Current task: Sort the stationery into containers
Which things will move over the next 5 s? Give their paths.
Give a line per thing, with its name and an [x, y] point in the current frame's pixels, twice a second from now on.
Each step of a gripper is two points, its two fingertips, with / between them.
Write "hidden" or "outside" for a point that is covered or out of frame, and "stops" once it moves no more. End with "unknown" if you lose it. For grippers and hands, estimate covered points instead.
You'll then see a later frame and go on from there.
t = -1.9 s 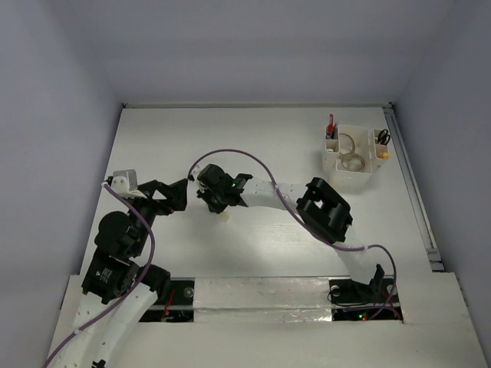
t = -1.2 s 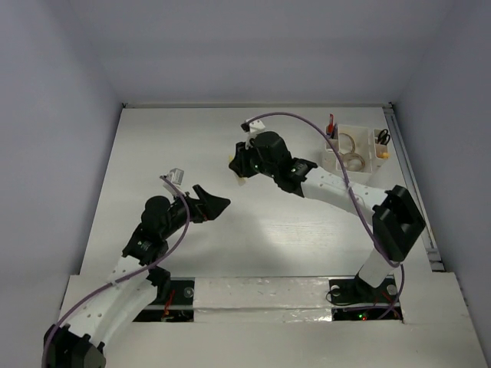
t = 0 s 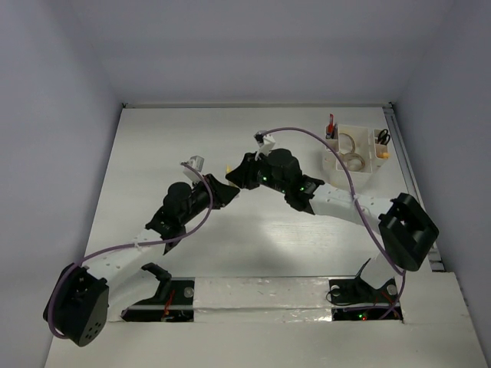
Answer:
yellow highlighter: [232, 181] [229, 176] [239, 189] [241, 194] [241, 195] [232, 190] [226, 187] stops
yellow highlighter cap: hidden hidden hidden hidden hidden hidden [274, 203] hidden [269, 203] [268, 198] [268, 195]
robot's left gripper: [236, 188]/[238, 188] [233, 186]/[235, 186] [242, 199]/[244, 200] [243, 204]/[245, 205] [244, 204]/[246, 206] [236, 197]/[238, 199] [229, 195]/[232, 196] stops
robot's right gripper: [226, 176]/[229, 175] [244, 166]/[252, 164] [309, 184]/[328, 187] [321, 190]/[335, 194] [320, 188]/[325, 190] [271, 206]/[276, 204] [265, 207]/[279, 199] [254, 217]/[268, 211] [258, 214]/[273, 210] [255, 209]/[270, 205] [252, 207]/[266, 204]

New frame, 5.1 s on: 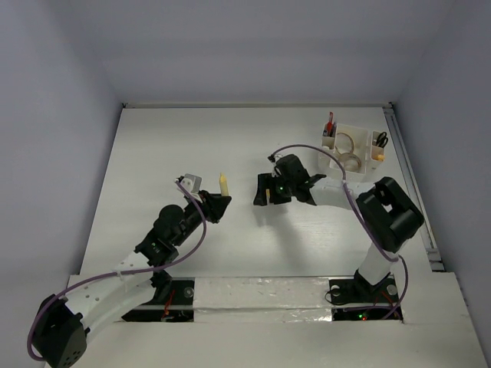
yellow highlighter: [224, 187] [224, 187] [224, 187] [224, 187] [228, 189] [238, 192] [254, 194] [258, 190] stops
yellow highlighter cap: [268, 195] [270, 192] [269, 191] [269, 191] [270, 193] [268, 187] [259, 167] [257, 169] stops
robot's left gripper: [226, 195]/[229, 195] [226, 195]/[229, 196] [226, 195]/[229, 196] [227, 195]/[229, 196] [227, 195]/[230, 196] [242, 202]/[244, 203] [256, 204]/[258, 205] [259, 199]/[261, 201] [260, 202]/[262, 204] [259, 199]/[261, 200] [259, 198]/[261, 199]
robot's right gripper: [255, 203]/[269, 201] [261, 196]/[277, 193] [260, 190]/[273, 188] [264, 186]/[273, 184] [266, 186]/[271, 185] [265, 171]/[271, 170] [256, 157]/[261, 156] [254, 162]/[259, 161] stops

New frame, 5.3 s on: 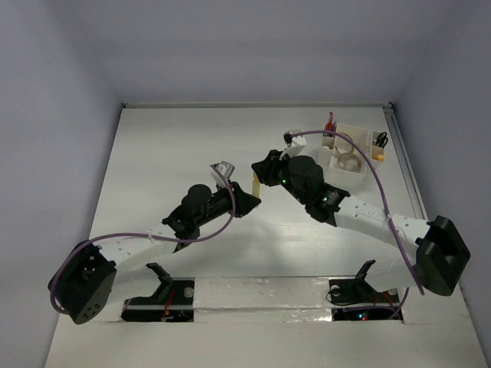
yellow highlighter: [255, 188] [255, 187] [252, 188] [250, 188] [248, 189] [247, 191] [260, 182] [278, 163] hidden hidden hidden
yellow highlighter cap: [255, 173] [254, 174] [252, 175] [250, 176] [249, 177] [248, 181] [263, 169] [282, 149] hidden hidden hidden
robot's left gripper: [258, 197]/[260, 198] [256, 195]/[258, 196] [252, 197]/[254, 198] [249, 196]/[252, 197] [248, 198]/[250, 199] [244, 201]/[247, 203] [250, 198]/[253, 200] [238, 200]/[252, 210] [229, 197]/[247, 212] stops
robot's right gripper: [253, 163]/[259, 162] [249, 165]/[254, 164] [248, 168]/[253, 167] [246, 170]/[251, 169] [245, 174]/[250, 173] [244, 180]/[248, 179] [254, 168]/[259, 168] [338, 121]/[343, 124] [407, 122]/[413, 126] [402, 120]/[408, 124] [397, 125]/[403, 128]

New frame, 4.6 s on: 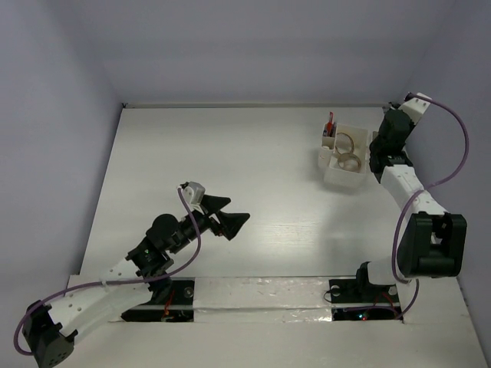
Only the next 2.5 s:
robot's left gripper: [230, 198]/[249, 213] [230, 198]/[248, 213] [229, 197]/[248, 212] [228, 197]/[247, 210] [223, 189]/[243, 202] [164, 155]/[187, 168]
robot's right gripper: [402, 119]/[408, 123] [395, 128]/[401, 131] [389, 128]/[398, 133] [377, 127]/[397, 138] [357, 121]/[379, 122] [366, 162]/[389, 145]

